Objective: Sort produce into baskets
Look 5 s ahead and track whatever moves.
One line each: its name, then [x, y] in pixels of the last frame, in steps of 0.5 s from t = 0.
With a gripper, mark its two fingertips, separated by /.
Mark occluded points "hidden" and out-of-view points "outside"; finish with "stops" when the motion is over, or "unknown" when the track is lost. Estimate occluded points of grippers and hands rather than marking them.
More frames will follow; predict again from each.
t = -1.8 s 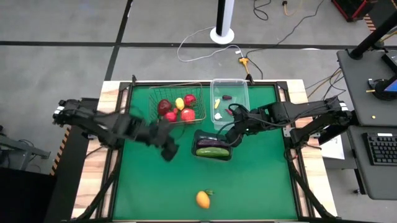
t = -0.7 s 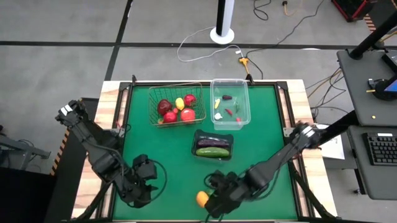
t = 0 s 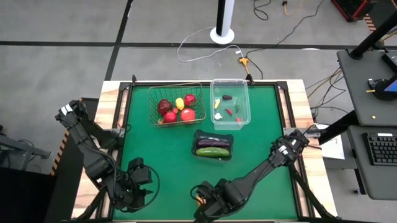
orange mango: [202, 199] [200, 199] [199, 199] [195, 182] [190, 155] [185, 130] [180, 104] [180, 110] [181, 113] stops
robot's left gripper: [151, 184]/[152, 193] [153, 181]/[153, 190] [154, 180]/[154, 189] [154, 179]/[155, 188] [157, 177]/[158, 185] [158, 174]/[160, 182] [160, 170]/[164, 176] [158, 168]/[163, 174] stops
robot's right gripper: [204, 209]/[212, 199] [199, 205]/[207, 193] [200, 205]/[206, 196] [196, 195]/[203, 186] [182, 144]/[190, 135] [179, 106]/[186, 99] [179, 107]/[185, 100] [179, 110]/[187, 101] [184, 153]/[191, 141] [204, 189]/[212, 177] [210, 198]/[217, 186]

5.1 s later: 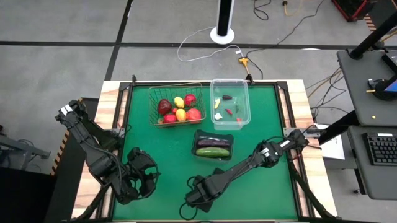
robot's left gripper: [157, 166]/[160, 174] [157, 166]/[160, 174] [157, 167]/[161, 174] [162, 172]/[165, 180] [165, 178]/[168, 185] [171, 166]/[174, 174] [179, 133]/[182, 142] [175, 109]/[177, 117] [148, 99]/[150, 105] [143, 104]/[145, 109] [149, 109]/[151, 114]
robot's right gripper: [210, 197]/[216, 186] [211, 193]/[212, 190] [207, 188]/[208, 186] [208, 119]/[210, 117] [219, 93]/[224, 90] [210, 101]/[215, 95] [228, 108]/[233, 103] [242, 116]/[244, 110] [255, 115]/[257, 110] [260, 118]/[261, 112] [254, 125]/[254, 118]

